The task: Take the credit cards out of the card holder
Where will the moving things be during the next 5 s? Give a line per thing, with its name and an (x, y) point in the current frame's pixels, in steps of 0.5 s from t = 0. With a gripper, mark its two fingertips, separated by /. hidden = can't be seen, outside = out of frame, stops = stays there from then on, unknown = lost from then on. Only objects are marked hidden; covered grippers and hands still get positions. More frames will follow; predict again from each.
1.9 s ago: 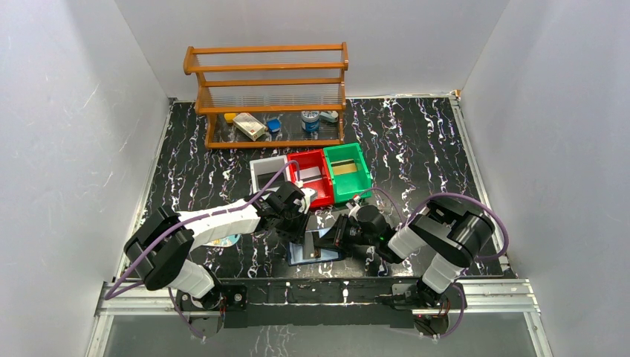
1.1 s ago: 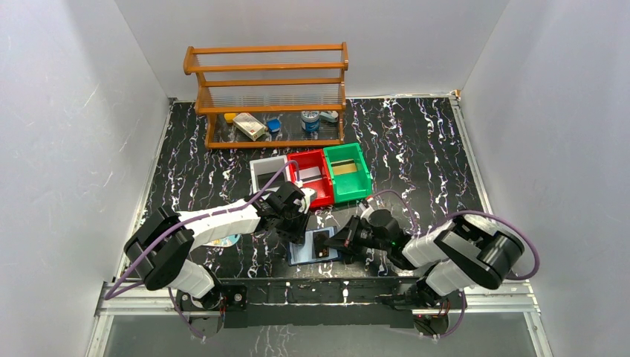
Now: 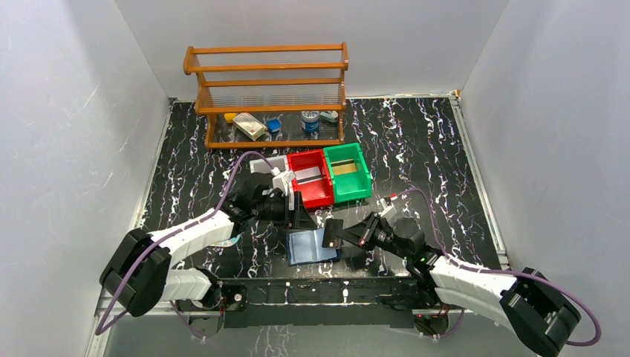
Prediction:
black credit card: (333, 233) (330, 228) (328, 228) (328, 226) (328, 225) (328, 224) (320, 217) (302, 200) hidden hidden hidden
robot's left gripper: (304, 226)/(317, 226) (319, 224)/(325, 223) (325, 232)/(326, 231) (327, 230)/(328, 230) (328, 227)/(328, 227) (327, 225)/(328, 225) (323, 214)/(324, 215) (296, 200)/(297, 201) (277, 185)/(278, 186) (272, 175)/(273, 177) (268, 173)/(268, 174)
robot's right gripper: (337, 232)/(337, 232) (335, 227)/(335, 227) (333, 227)/(333, 227) (333, 225)/(333, 225) (334, 225)/(334, 225) (334, 225)/(334, 226) (338, 220)/(341, 225) stops

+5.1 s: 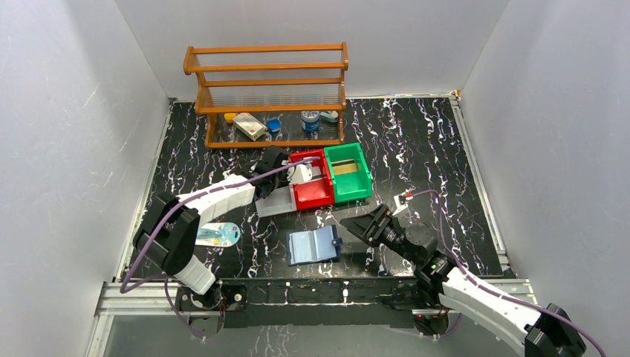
robot's left gripper: (268, 173)/(268, 174) (267, 172)/(267, 173) (264, 175)/(265, 177) (264, 173)/(266, 180) (263, 170)/(268, 182) (261, 163)/(269, 180) (254, 146)/(278, 167) (249, 180)/(277, 187) (224, 194)/(255, 191) stops
robot's right gripper: (341, 220)/(348, 227) (341, 220)/(348, 227) (341, 220)/(348, 228) (341, 220)/(348, 228) (341, 220)/(348, 228) (341, 220)/(348, 229) (339, 223)/(349, 231) (310, 225)/(327, 228) (300, 235)/(319, 235) (289, 237)/(308, 236) (293, 242)/(312, 240)

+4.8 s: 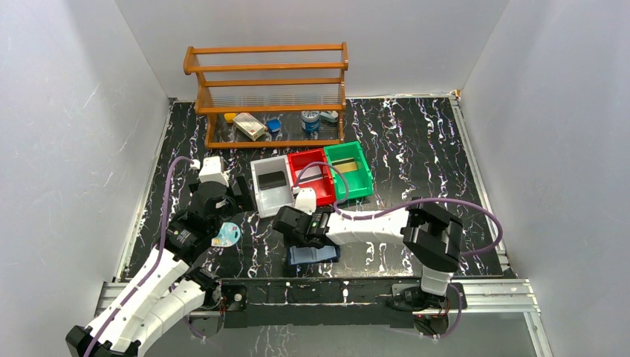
blue card holder: (314, 246) (314, 246) (314, 246) (315, 246) (315, 247) (315, 247) (316, 247) (320, 247) (329, 246) (336, 246) (340, 246)
robot's left gripper: (220, 194)/(250, 190) (220, 194)/(251, 190) (222, 195)/(252, 191) (253, 204)/(277, 204) (290, 226)/(301, 227) (300, 246)/(312, 248) (306, 250)/(313, 251) (313, 251)/(318, 251) (321, 251)/(326, 252) (334, 248)/(340, 249) (345, 244)/(352, 246)
robot's right gripper: (290, 239)/(309, 237) (293, 242)/(312, 240) (297, 240)/(308, 239) (306, 238)/(315, 240) (309, 238)/(316, 242) (310, 239)/(316, 243) (311, 239)/(317, 243) (309, 237)/(318, 242) (316, 231)/(329, 238) (331, 227)/(345, 237) (345, 224)/(360, 235)

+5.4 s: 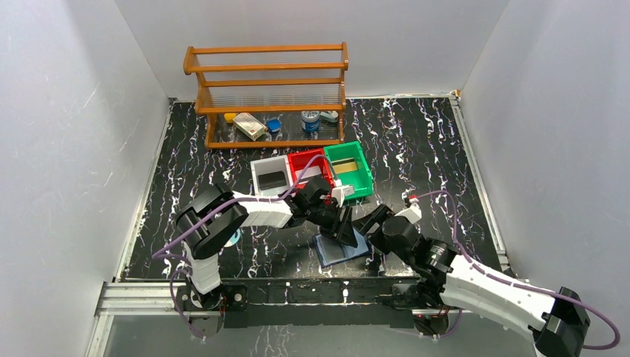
robot's left gripper: (350, 244)/(358, 246) (348, 238)/(359, 242) (289, 213)/(313, 219) (260, 207)/(288, 209) (260, 209)/(288, 212) (262, 211)/(290, 214) (281, 218)/(307, 224) (311, 238)/(328, 245) (327, 251)/(335, 254) (324, 249)/(328, 250) (329, 245)/(334, 247)
robot's right gripper: (353, 223)/(368, 235) (356, 224)/(369, 235) (336, 225)/(351, 231) (321, 232)/(340, 233) (319, 238)/(339, 238) (321, 238)/(337, 238) (322, 237)/(335, 240) (324, 234)/(335, 239) (326, 233)/(337, 239) (327, 226)/(343, 234) (339, 218)/(356, 228)

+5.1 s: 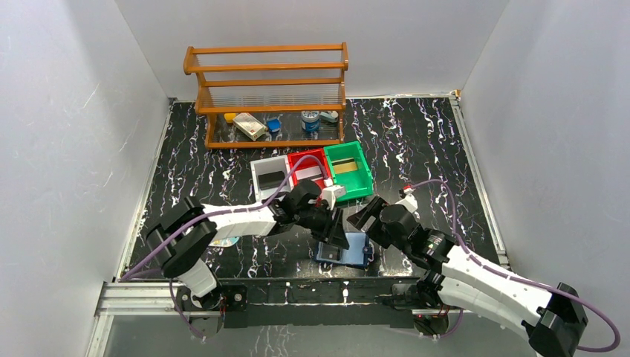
blue card holder: (343, 249) (343, 249) (342, 249) (342, 249) (341, 249) (339, 249) (336, 250) (334, 250) stops
robot's left gripper: (343, 245)/(349, 247) (338, 242)/(350, 249) (302, 226)/(323, 234) (289, 219)/(316, 226) (300, 224)/(323, 233) (309, 237)/(324, 244) (315, 244)/(326, 249) (318, 247)/(326, 251) (316, 246)/(324, 250) (313, 245)/(322, 249) (311, 244)/(321, 248)
robot's right gripper: (350, 218)/(366, 230) (362, 220)/(376, 233) (347, 227)/(360, 235) (331, 232)/(343, 239) (334, 237)/(343, 244) (332, 240)/(338, 244) (329, 242)/(335, 245) (328, 243)/(332, 246) stops

